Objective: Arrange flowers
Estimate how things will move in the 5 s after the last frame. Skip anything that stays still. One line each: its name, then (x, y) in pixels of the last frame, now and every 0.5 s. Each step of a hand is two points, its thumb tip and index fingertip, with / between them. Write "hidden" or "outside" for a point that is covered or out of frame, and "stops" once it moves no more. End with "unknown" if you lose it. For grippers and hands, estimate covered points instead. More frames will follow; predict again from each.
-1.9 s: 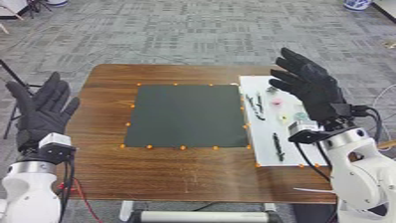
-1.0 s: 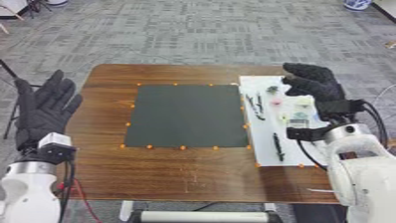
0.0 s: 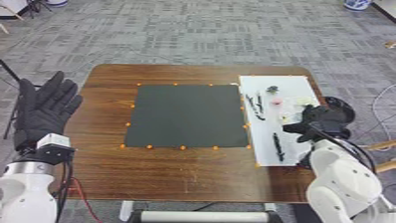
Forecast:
straight dark green sprig: (278, 147) (278, 147) (278, 147) (278, 147) (280, 144) (241, 116) (193, 101) (166, 121) (156, 126) (152, 127) (151, 131)
left black-gloved robot hand: (24, 81)/(61, 72) (23, 83)/(59, 74) (23, 85)/(58, 75) (20, 87)/(55, 76) (6, 92)/(43, 78) (1, 97)/(24, 83) (0, 109)/(22, 93) (0, 113)/(27, 95) (0, 108)/(32, 92) (0, 104)/(34, 89) (0, 102)/(32, 87)
right black-gloved robot hand: (283, 128)/(304, 110) (270, 144)/(291, 123) (270, 151)/(283, 130) (272, 152)/(278, 138) (272, 147)/(279, 134) (234, 119)/(240, 107) (188, 105)/(193, 94) (162, 125)/(167, 115) (152, 129)/(157, 120) (148, 129)/(153, 120) (146, 131)/(152, 122)

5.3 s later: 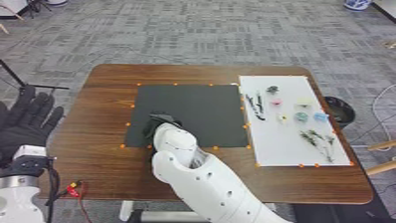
branched leafy green sprig: (318, 143) (318, 143) (318, 143) (318, 143) (318, 143) (318, 143) (318, 143) (318, 143) (308, 137) (283, 123) (257, 108)
right black-gloved robot hand: (144, 133)/(151, 123) (143, 133)/(151, 120) (156, 123)/(167, 107) (169, 114)/(184, 94) (195, 106)/(212, 84) (267, 108)/(288, 87) (314, 122)/(335, 103) (320, 145)/(337, 133) (311, 145)/(324, 137) (287, 129)/(298, 121) (264, 113)/(272, 105)

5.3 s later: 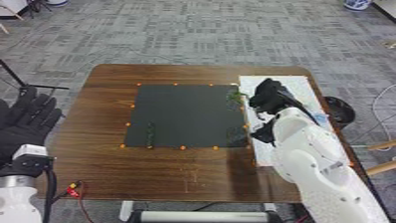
branched leafy green sprig: (242, 99) (204, 119) (190, 124) (187, 123) (186, 123) (183, 123) (185, 127) (186, 128) (186, 128) (177, 131) (182, 132)
left black-gloved robot hand: (0, 100)/(32, 87) (10, 98)/(40, 85) (20, 94)/(49, 81) (20, 95)/(49, 83) (22, 97)/(51, 87) (23, 98)/(52, 87) (23, 99)/(53, 88) (24, 100)/(53, 89) (27, 100)/(56, 90) (26, 104)/(54, 92) (25, 104)/(54, 92)
right black-gloved robot hand: (250, 103)/(256, 95) (210, 118)/(215, 110) (193, 126)/(200, 119) (187, 127)/(195, 121) (183, 131)/(192, 123) (176, 136)/(186, 127) (169, 137)/(183, 121) (173, 131)/(186, 113) (168, 141)/(181, 125) (168, 146)/(179, 131) (171, 143)/(183, 125)

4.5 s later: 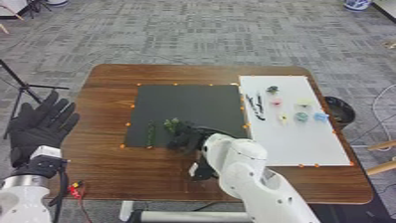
forked dark green sprig: (256, 107) (256, 107) (256, 107) (256, 107) (256, 107) (256, 107) (256, 106) (254, 106) (248, 109) (247, 111) (238, 106)
left black-gloved robot hand: (26, 104)/(54, 92) (25, 104)/(54, 92) (23, 103)/(52, 90) (21, 101)/(51, 88) (19, 99)/(49, 85) (21, 97)/(51, 83) (23, 97)/(53, 83) (27, 97)/(55, 84) (28, 97)/(57, 84) (28, 99)/(57, 86) (28, 99)/(56, 87)
right black-gloved robot hand: (168, 146)/(179, 131) (171, 143)/(183, 125) (191, 132)/(204, 113) (214, 120)/(229, 99) (238, 108)/(254, 86) (243, 107)/(256, 85) (250, 111)/(256, 95) (255, 114)/(258, 99) (252, 117)/(254, 103) (248, 116)/(253, 104) (238, 111)/(244, 100)

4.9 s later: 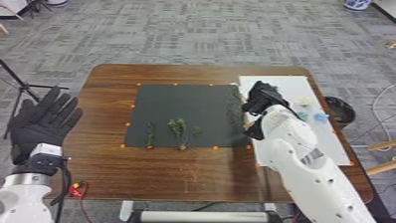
forked dark green sprig: (242, 104) (222, 114) (219, 122) (216, 129) stops
cream white flower: hidden (283, 118) (283, 118) (283, 118) (283, 118) (283, 118) (283, 118) (283, 118) (283, 118) (283, 118) (262, 110)
left black-gloved robot hand: (27, 100)/(56, 87) (29, 98)/(57, 87) (30, 98)/(58, 86) (30, 98)/(59, 86) (33, 99)/(60, 86) (35, 99)/(62, 87) (37, 98)/(64, 86) (35, 94)/(62, 82) (32, 93)/(60, 81) (27, 92)/(56, 81) (14, 98)/(42, 84)
right black-gloved robot hand: (243, 108)/(249, 98) (220, 120)/(227, 108) (216, 129)/(222, 117) (212, 139)/(217, 126) (209, 139)/(217, 124) (214, 125)/(227, 108) (238, 104)/(255, 87) (274, 106)/(284, 87) (286, 111)/(294, 93) (282, 117)/(289, 103) (262, 113)/(267, 102)

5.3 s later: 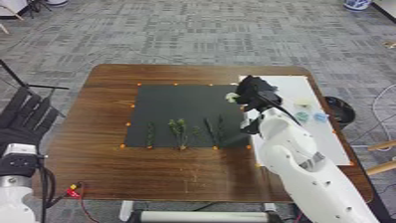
cream white flower: (232, 97) (160, 104) (135, 121) (131, 131) (129, 135) (129, 135) (129, 135) hidden (129, 135) hidden (129, 135)
left black-gloved robot hand: (0, 107)/(24, 89) (3, 103)/(35, 88) (8, 94)/(46, 82) (10, 93)/(45, 81) (4, 97)/(41, 82) (0, 101)/(36, 85) (0, 102)/(35, 86) (2, 94)/(43, 82) (4, 95)/(44, 83) (9, 94)/(49, 82) (14, 95)/(50, 84)
right black-gloved robot hand: (236, 100)/(238, 91) (166, 106)/(164, 96) (141, 121)/(138, 111) (137, 128)/(135, 116) (134, 128)/(131, 116) (129, 136)/(122, 124) (126, 148)/(117, 134) (128, 146)/(125, 132) (127, 144)/(123, 128) (130, 151)/(125, 135) (124, 142)/(121, 126)

